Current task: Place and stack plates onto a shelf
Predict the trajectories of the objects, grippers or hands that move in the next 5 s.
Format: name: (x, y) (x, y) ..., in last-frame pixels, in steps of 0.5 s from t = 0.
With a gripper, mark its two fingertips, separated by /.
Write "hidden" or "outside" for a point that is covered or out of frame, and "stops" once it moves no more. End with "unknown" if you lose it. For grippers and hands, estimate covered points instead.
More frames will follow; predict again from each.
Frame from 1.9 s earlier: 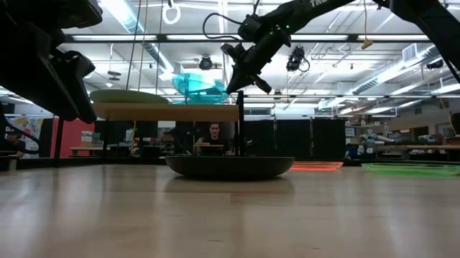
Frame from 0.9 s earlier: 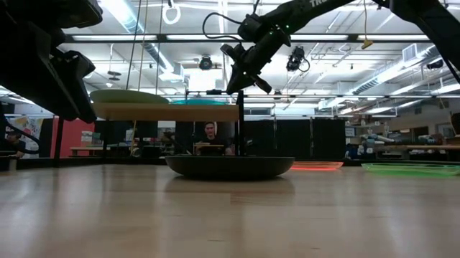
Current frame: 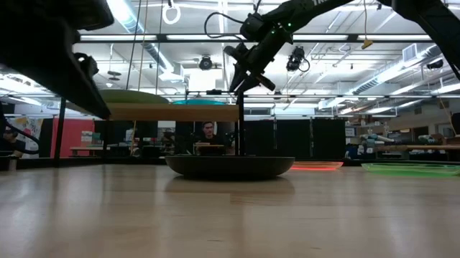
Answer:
black plate: (230, 167) (230, 167) (230, 167) (230, 167) (230, 167) (229, 166) (221, 161) (223, 166) (220, 166) (216, 110) (204, 19)
robot's left gripper: (109, 118)/(100, 112) (146, 120)/(155, 110) (164, 125)/(177, 116) (169, 127)/(183, 119) (163, 144)/(179, 138) (165, 174)/(181, 170) (168, 174)/(176, 172) (171, 173)/(174, 172) (170, 166)/(173, 165) (177, 115)/(177, 115) (179, 50)/(179, 50)
robot's right gripper: (229, 90)/(233, 93) (262, 68)/(266, 70) (294, 38)/(296, 42) (326, 47)/(327, 52) (325, 53)/(326, 58) stops

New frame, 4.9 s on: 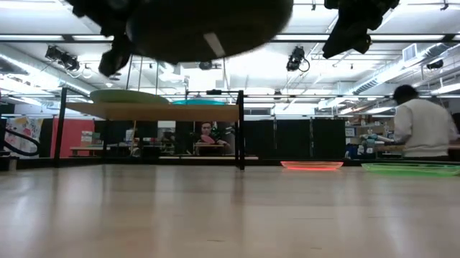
black plate: (210, 21) (181, 7) (155, 32) (140, 62) (134, 80) (134, 86) (133, 91) (137, 93) stops
robot's left gripper: (179, 62)/(179, 62) (164, 28)/(164, 28) (127, 40)/(127, 40) (108, 58)/(108, 58) (103, 80)/(104, 80) (103, 83)/(104, 83) (103, 83)/(104, 83) (97, 84)/(109, 82) (95, 85)/(110, 82) (111, 76)/(125, 71) (154, 46)/(161, 37)
robot's right gripper: (324, 52)/(325, 58) (324, 52)/(325, 57) (324, 52)/(324, 57) (324, 52)/(324, 57) (324, 52)/(324, 57) (324, 52)/(324, 57) (324, 52)/(324, 57) (324, 52)/(324, 57) (325, 51)/(325, 57) (341, 35)/(339, 43) (408, 10)/(399, 25)

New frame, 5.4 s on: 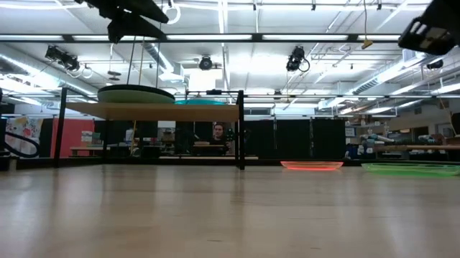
black plate: hidden hidden hidden hidden hidden hidden hidden (452, 137) (412, 110) (332, 97) (266, 86)
robot's left gripper: (164, 35)/(168, 22) (188, 32)/(191, 17) (195, 43)/(199, 28) (196, 42)/(199, 27) (196, 42)/(199, 27) (196, 42)/(199, 27) (196, 42)/(199, 27) (196, 42)/(199, 27) (196, 42)/(200, 26) (202, 28)/(208, 10) (198, 33)/(206, 18)
robot's right gripper: outside outside outside outside outside outside outside (441, 134)/(439, 134) (379, 100)/(378, 100) (319, 90)/(319, 90) (291, 89)/(292, 90)

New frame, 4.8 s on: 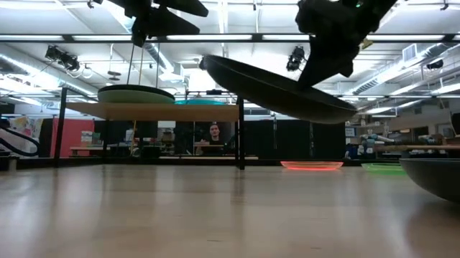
black plate: (279, 90) (249, 80) (234, 66) (232, 67) (229, 71) (225, 73) (226, 66) (225, 55) (219, 41) (213, 26) (188, 28)
robot's left gripper: (200, 31)/(207, 15) (192, 40)/(202, 28) (189, 45)/(199, 36) (186, 45)/(196, 39) (189, 43)/(191, 41) (188, 43)/(189, 42) (188, 42)/(188, 42) (188, 42)/(188, 42) (188, 41)/(188, 41) (180, 29)/(180, 29) (156, 19)/(156, 19)
robot's right gripper: (299, 89)/(299, 90) (279, 82)/(280, 83) (269, 70)/(270, 70) (270, 68)/(271, 69) (270, 68)/(270, 69) (268, 69)/(270, 70) (260, 60)/(265, 64) (252, 40)/(256, 46) (273, 7)/(276, 14) (304, 3)/(305, 10) (305, 3)/(306, 9)

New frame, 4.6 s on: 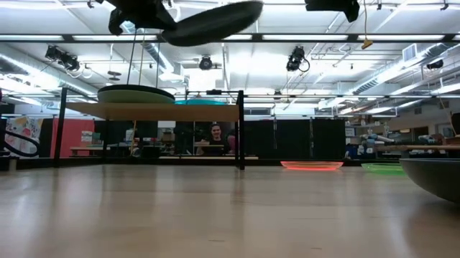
black plate: (212, 24) (182, 29) (157, 46) (142, 72) (138, 85) (139, 92) stops
robot's left gripper: (176, 27)/(176, 27) (150, 19)/(150, 19) (122, 37)/(122, 37) (105, 70)/(105, 70) (104, 77)/(104, 77) (107, 86)/(108, 86) (106, 86)/(108, 86) (101, 87)/(112, 85) (100, 87)/(113, 84) (117, 76)/(128, 72) (153, 52)/(161, 45)

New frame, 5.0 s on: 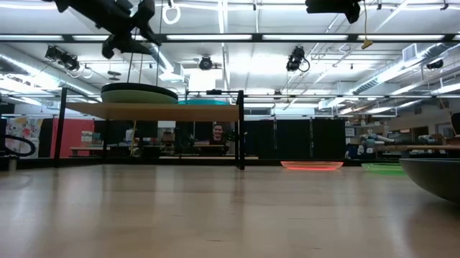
translucent orange plate: (312, 166) (312, 166) (312, 166) (312, 166) (312, 166) (312, 166) (312, 166) (312, 166) (312, 165) (315, 165) (316, 152)
robot's left gripper: (153, 52)/(161, 45) (170, 36)/(176, 25) (174, 13)/outside (197, 15)/outside (207, 31)/(209, 13) (209, 27)/(210, 9) stops
robot's right gripper: (306, 5)/(307, 12) (306, 6)/(307, 13) (307, 8)/(308, 14) (309, 34)/(311, 38) (312, 92)/(315, 93) (313, 134)/(314, 132) (316, 159)/(316, 156) (315, 167)/(314, 163) (317, 168)/(317, 166) stops

